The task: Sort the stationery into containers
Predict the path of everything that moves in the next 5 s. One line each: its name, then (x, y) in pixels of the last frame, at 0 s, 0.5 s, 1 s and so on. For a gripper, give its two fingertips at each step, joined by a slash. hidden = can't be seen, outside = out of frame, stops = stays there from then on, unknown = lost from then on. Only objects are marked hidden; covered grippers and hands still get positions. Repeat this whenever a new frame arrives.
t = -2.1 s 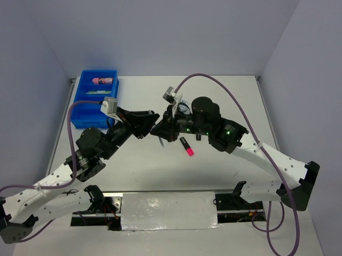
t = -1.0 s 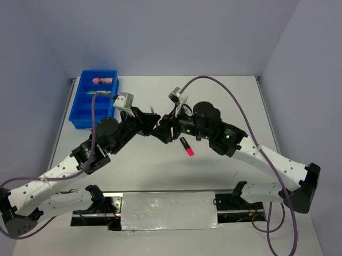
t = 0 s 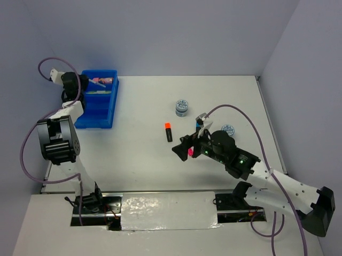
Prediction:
thin light-blue pen: (94, 82) (96, 85) (97, 94) (97, 95) (97, 95) (97, 95) (97, 95) (97, 95) hidden (97, 95) (97, 95)
pink-capped highlighter: (186, 146) (186, 146) (186, 146) (186, 146) (187, 146) (186, 145) (169, 142) (164, 143) (128, 114) (102, 93) (98, 104)
robot's left gripper: (84, 76)/(84, 76) (86, 80)/(87, 79) (85, 86)/(89, 77) (72, 70)/(80, 54) (109, 123)/(124, 115) (110, 131)/(126, 126) (145, 132)/(155, 130) (162, 135)/(167, 135) (136, 108)/(138, 106) (95, 92)/(96, 89) (90, 103)/(91, 101)
robot's right gripper: (173, 148)/(186, 140) (169, 151)/(182, 142) (170, 150)/(184, 141) (179, 145)/(194, 138) (183, 149)/(193, 145) (186, 149)/(190, 147) (166, 146)/(170, 143) (162, 147)/(166, 144) (165, 143)/(180, 137) (179, 144)/(194, 139) (176, 147)/(191, 141)

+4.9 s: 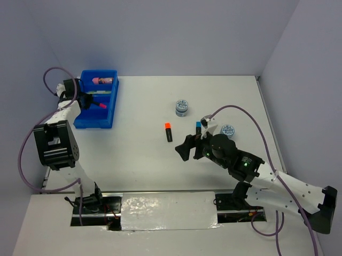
orange-capped highlighter: (168, 132) (168, 132) hidden (168, 132) (169, 132) (151, 132) (147, 131) (119, 106) (96, 100) (99, 105) (100, 106)
robot's left gripper: (90, 102)/(91, 99) (89, 106)/(92, 98) (82, 99)/(89, 83) (80, 108)/(95, 98) (96, 129)/(111, 121) (131, 124)/(142, 118) (149, 123)/(151, 122) (114, 97)/(116, 95) (87, 97)/(88, 94) (83, 98)/(85, 89) (80, 98)/(85, 83)
robot's right gripper: (176, 147)/(192, 141) (173, 149)/(188, 143) (163, 139)/(179, 134) (164, 137)/(175, 134) (168, 137)/(172, 136) (151, 139)/(155, 138) (146, 138)/(150, 136) (159, 135)/(175, 130) (177, 137)/(193, 132) (179, 138)/(195, 133) (187, 134)/(204, 133)

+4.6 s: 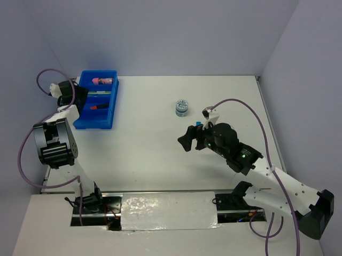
blue-capped highlighter: (198, 131) (198, 131) (198, 131) (197, 130) (167, 137) (159, 140) (127, 117) (99, 97) (100, 102) (100, 107) (100, 107)
robot's left gripper: (83, 98)/(85, 89) (78, 95)/(84, 79) (91, 123)/(105, 113) (101, 130)/(115, 122) (149, 129)/(160, 125) (160, 124)/(162, 124) (147, 113)/(149, 112) (85, 90)/(86, 87) (82, 99)/(83, 96) (82, 103)/(84, 93) (94, 61)/(106, 49)
robot's right gripper: (179, 138)/(194, 133) (189, 134)/(206, 134) (192, 132)/(203, 132) (195, 134)/(199, 134) (166, 141)/(170, 139) (158, 143)/(162, 141) (158, 135)/(173, 130) (176, 133)/(191, 130) (177, 137)/(193, 131) (179, 135)/(194, 129) (197, 129)/(214, 128)

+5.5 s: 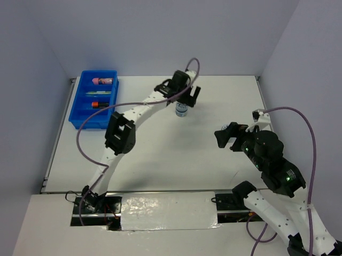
blue-and-white round jar: (182, 108) (180, 107) (179, 106) (179, 106) (179, 106) (179, 106) (157, 98) (103, 93) (87, 107) (83, 111) (83, 111)
robot's left gripper: (180, 95)/(194, 102) (176, 100)/(189, 109) (172, 99)/(186, 107) (170, 94)/(184, 101) (173, 99)/(186, 106) (174, 102)/(185, 108) (153, 93)/(166, 96) (74, 109)/(86, 100) (74, 117)/(85, 107) stops
robot's right gripper: (216, 131)/(234, 132) (210, 139)/(228, 138) (208, 141)/(225, 140) (206, 142)/(223, 140) (205, 141)/(221, 139) (205, 142)/(221, 139) (205, 142)/(221, 139) (201, 144)/(216, 139) (194, 149)/(207, 141) stops

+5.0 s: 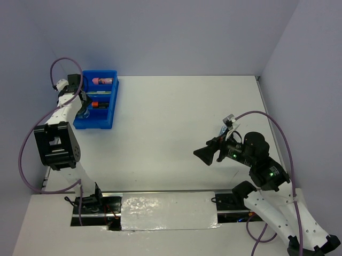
blue-and-white round jar: (227, 133) (227, 133) hidden (227, 133) (227, 133) (227, 133) hidden (174, 100) (145, 104) (115, 108) (97, 110)
robot's left gripper: (74, 115)/(84, 106) (73, 117)/(86, 105) (113, 92)/(131, 86) (201, 121)/(215, 129) (221, 123)/(232, 135) (223, 126)/(233, 138) (219, 126)/(229, 135) (124, 77)/(139, 73) (93, 109)/(105, 102) (90, 111)/(102, 104) (88, 112)/(99, 105)
robot's right gripper: (194, 151)/(206, 142) (194, 151)/(206, 142) (201, 141)/(218, 140) (239, 134)/(255, 141) (241, 140)/(259, 146) (240, 144)/(258, 148) (238, 144)/(255, 148) (229, 144)/(246, 146) (219, 143)/(236, 143) (216, 142)/(232, 141) (213, 142)/(230, 140)

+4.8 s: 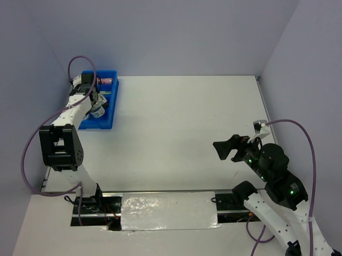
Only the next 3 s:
blue-and-white round jar: (97, 110) (97, 111) (100, 115) stops
robot's left gripper: (88, 111)/(100, 104) (88, 112)/(99, 104) (87, 114)/(101, 104) (93, 102)/(109, 93) (77, 126)/(98, 120) (67, 150)/(89, 143) (68, 150)/(90, 143)
robot's right gripper: (214, 142)/(230, 141) (211, 143)/(227, 141) (209, 144)/(225, 141) (210, 139)/(227, 137) (237, 123)/(259, 122) (250, 138)/(272, 136) (245, 139)/(267, 138)

